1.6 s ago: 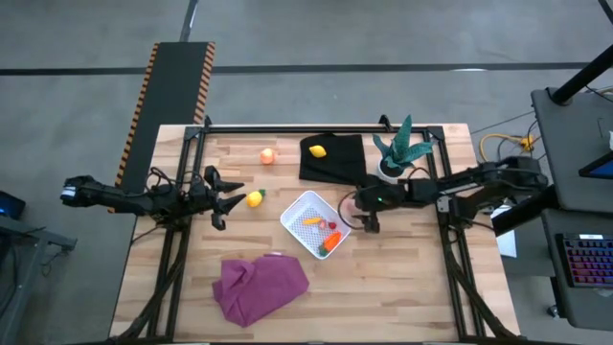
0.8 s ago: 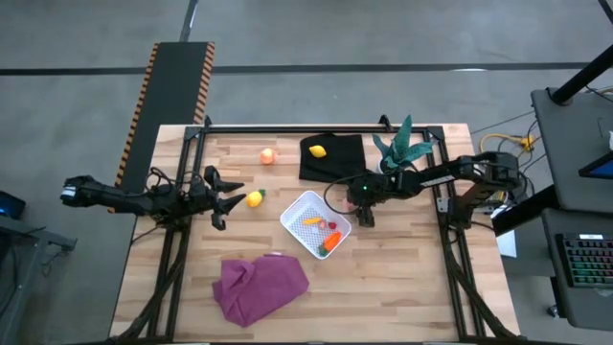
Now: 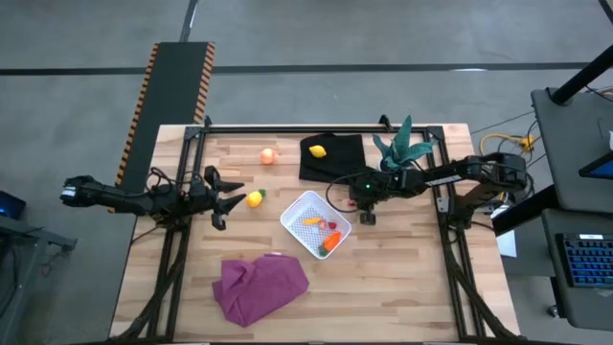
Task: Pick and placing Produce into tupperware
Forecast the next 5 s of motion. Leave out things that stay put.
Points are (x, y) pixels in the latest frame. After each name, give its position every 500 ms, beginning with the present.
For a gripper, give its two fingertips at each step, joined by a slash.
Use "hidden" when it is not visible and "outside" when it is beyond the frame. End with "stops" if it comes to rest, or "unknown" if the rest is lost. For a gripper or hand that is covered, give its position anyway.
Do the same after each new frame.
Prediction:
small pink fruit: (351, 203) (353, 201) (346, 210) (331, 228) (322, 234) (313, 239) stops
robot's right gripper: (350, 204)/(350, 201) (351, 193)/(351, 190) (347, 209)/(347, 207) (336, 221)/(336, 218) (337, 226)/(337, 220) (327, 221)/(326, 201) (317, 178)/(319, 156) (313, 156)/(315, 136) (313, 153)/(314, 134) (315, 152)/(317, 135) (316, 157)/(319, 141)

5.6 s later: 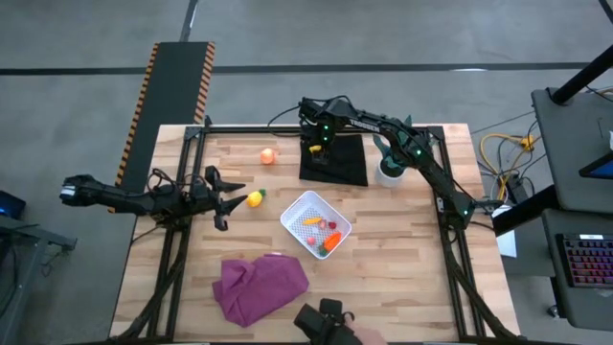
yellow lemon: (317, 151) (317, 151) (316, 149) (315, 150) (316, 187) (314, 206) (313, 210) (312, 209) (313, 209) (315, 214) (320, 213)
small yellow corn cob: (312, 220) (312, 220) (312, 220) (312, 220) (312, 220) (312, 220) (312, 220) (313, 221) (312, 235) stops
robot's right gripper: (317, 159)/(319, 145) (320, 158)/(321, 150) (319, 155)/(320, 147) (319, 157)/(320, 148) (325, 191)/(325, 181) (317, 213)/(316, 203) (312, 213)/(311, 203) (312, 212)/(312, 201) (306, 209)/(306, 194) (329, 195)/(328, 183) (356, 190)/(356, 186)

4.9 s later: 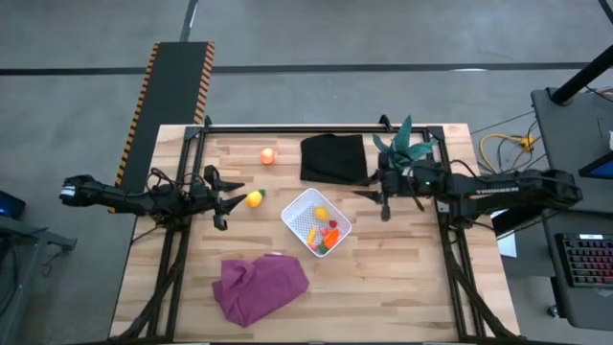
robot's left gripper: (245, 185)/(247, 194) (245, 185)/(247, 194) (244, 178)/(247, 187) (252, 154)/(264, 172) (257, 132)/(274, 148) (271, 133)/(276, 153) (265, 140)/(266, 159) (268, 143)/(267, 159) (267, 142)/(266, 157) (270, 144)/(269, 160) (271, 151)/(269, 165)
robot's right gripper: (351, 191)/(351, 185) (375, 200)/(375, 200) (374, 196)/(374, 194) (368, 203)/(367, 189) (369, 204)/(367, 188) stops

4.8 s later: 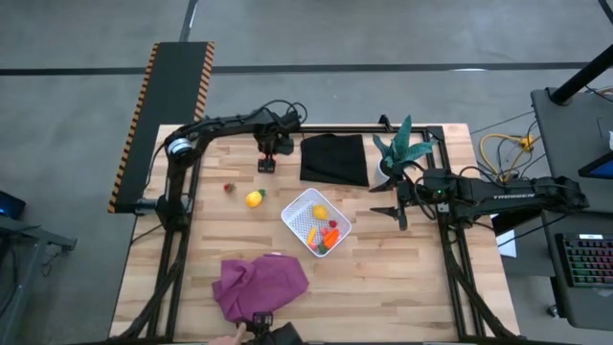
orange-pink peach: (267, 156) (267, 156) (267, 156) (269, 158) (275, 161) (281, 165) (303, 195) (307, 204) stops
robot's left gripper: (271, 148)/(269, 163) (271, 152)/(269, 166) (271, 153)/(269, 164) (270, 153)/(268, 163) (270, 149)/(269, 160) (290, 156)/(288, 168) (316, 181)/(312, 195) (321, 196)/(317, 209) (321, 197)/(316, 210) (321, 188)/(314, 207) (291, 179)/(288, 202)

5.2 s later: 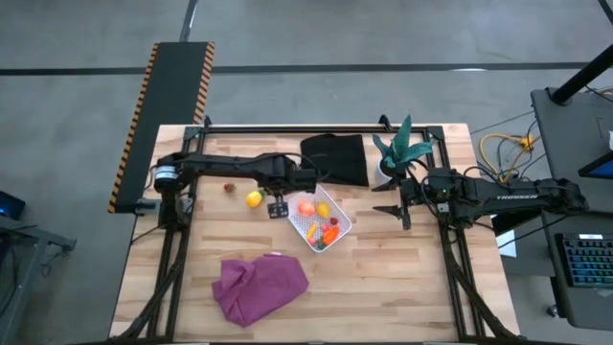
yellow fruit with green top: (255, 198) (255, 198) (255, 198) (255, 198) (254, 198) (251, 198) (253, 190) (283, 184) (305, 187) (313, 193) (316, 198)
robot's left gripper: (277, 178)/(278, 201) (255, 185)/(264, 204) (250, 190)/(260, 208) (250, 193)/(259, 211) (256, 194)/(262, 208) (255, 196)/(259, 206) (254, 188)/(256, 199) (289, 177)/(291, 189) (308, 185)/(309, 196) (317, 189)/(317, 200) (319, 190)/(320, 203)

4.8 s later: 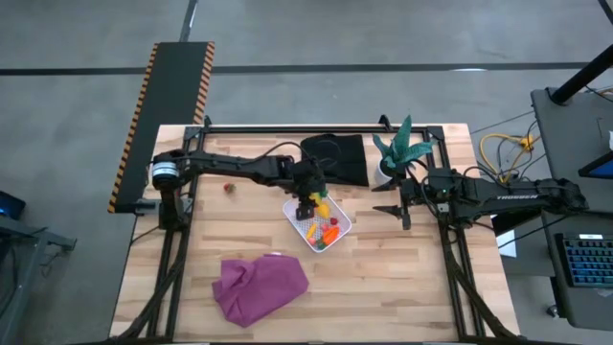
robot's left gripper: (319, 191)/(319, 203) (321, 186)/(322, 204) (280, 172)/(286, 193) (250, 174)/(257, 195) (226, 173)/(232, 191) (226, 174)/(226, 192) (233, 172)/(227, 193) (238, 177)/(230, 197) (237, 181)/(228, 200) (235, 185)/(230, 197) (234, 187)/(232, 193)

